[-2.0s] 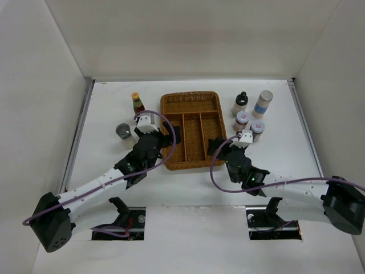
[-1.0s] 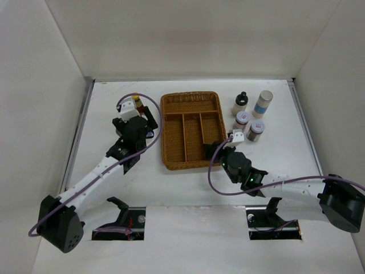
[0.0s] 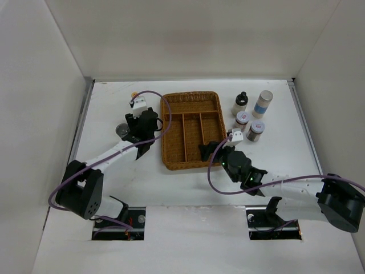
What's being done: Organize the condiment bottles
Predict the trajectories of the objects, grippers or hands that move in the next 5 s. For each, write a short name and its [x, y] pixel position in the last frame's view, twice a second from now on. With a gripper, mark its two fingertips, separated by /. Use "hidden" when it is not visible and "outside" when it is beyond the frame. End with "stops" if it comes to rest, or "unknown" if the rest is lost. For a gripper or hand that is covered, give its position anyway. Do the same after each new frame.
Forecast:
red sauce bottle with yellow cap: [139, 107] [139, 107] [139, 107] [139, 107] [139, 107] [139, 107] [139, 107] [139, 107] [139, 107] [148, 106] [170, 113]
robot's left gripper: [136, 123]/[148, 120] [145, 104]/[159, 101] [164, 89]/[176, 88] [164, 94]/[177, 93] [158, 89]/[176, 86] [127, 93]/[142, 87] [129, 97]/[142, 93] [130, 95]/[140, 92] [131, 96]/[137, 94] [143, 87]/[150, 85] [167, 96]/[174, 96]

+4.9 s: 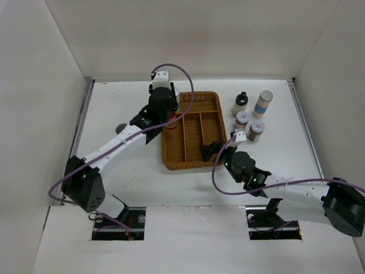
red sauce bottle with yellow cap: [169, 112] [174, 117] stops
salt grinder with gray top: [125, 136] [125, 136] [125, 136] hidden hidden hidden hidden hidden hidden [175, 141] [175, 141]
robot's left gripper: [164, 94]/[171, 93] [170, 101]/[177, 100] [162, 100]/[180, 98] [118, 117]/[139, 109] [112, 137]/[131, 129] [117, 134]/[129, 129] [144, 122]/[158, 120] [168, 129]/[182, 130] [165, 133]/[185, 134] [144, 122]/[164, 117] [133, 140]/[151, 132]
robot's right gripper: [200, 145]/[215, 143] [200, 145]/[215, 143] [200, 145]/[215, 143] [207, 143]/[211, 143] [198, 148]/[213, 145] [198, 148]/[213, 145] [198, 148]/[213, 145] [205, 143]/[217, 142] [213, 141]/[219, 141] [219, 110]/[237, 114] [241, 104]/[259, 109]

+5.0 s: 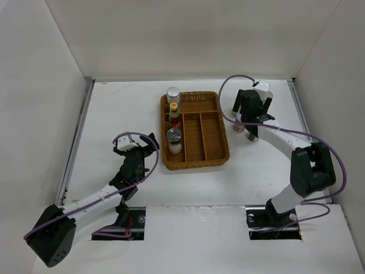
brown jar with white lid: [241, 122] [241, 122] [238, 121] [195, 113] [193, 120] stops
white bottle with black cap: [240, 104] hidden hidden [240, 104] [240, 104] [240, 104] [240, 104] [240, 104] [240, 104] [231, 101] [199, 123]
robot's right gripper: [241, 104]/[259, 109] [236, 114]/[251, 117] [237, 112]/[250, 114] [189, 108]/[202, 106] [187, 117]/[199, 114] [185, 111]/[199, 109] [223, 89]/[240, 92] [234, 96]/[251, 100] [237, 96]/[248, 100] [225, 94]/[238, 96] [190, 117]/[203, 115]

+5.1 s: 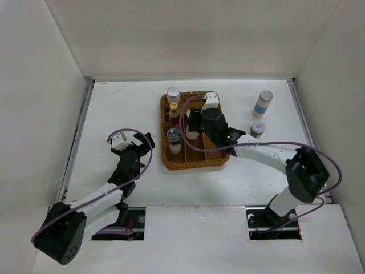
dark jar with white lid: [255, 131] [255, 131] [255, 131] hidden hidden hidden hidden hidden [194, 147] stops
robot's right gripper: [188, 119]/[201, 117] [185, 124]/[199, 121] [227, 104]/[247, 109] [252, 121]/[270, 127] [251, 123]/[263, 128] [203, 131]/[217, 130] [188, 143]/[201, 139] [190, 126]/[209, 123] [259, 92]/[277, 101] [259, 88]/[276, 95] [257, 95]/[269, 99]

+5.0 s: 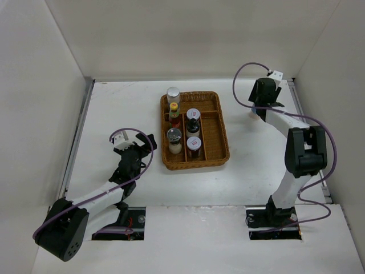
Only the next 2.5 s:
blue-label shaker with silver lid: [259, 103] [219, 87] [210, 99] stops
robot's right gripper: [255, 95]/[267, 99] [212, 73]/[225, 74] [205, 91]/[217, 91] [202, 91]/[218, 90] [207, 77]/[226, 78] [240, 111]/[256, 120]

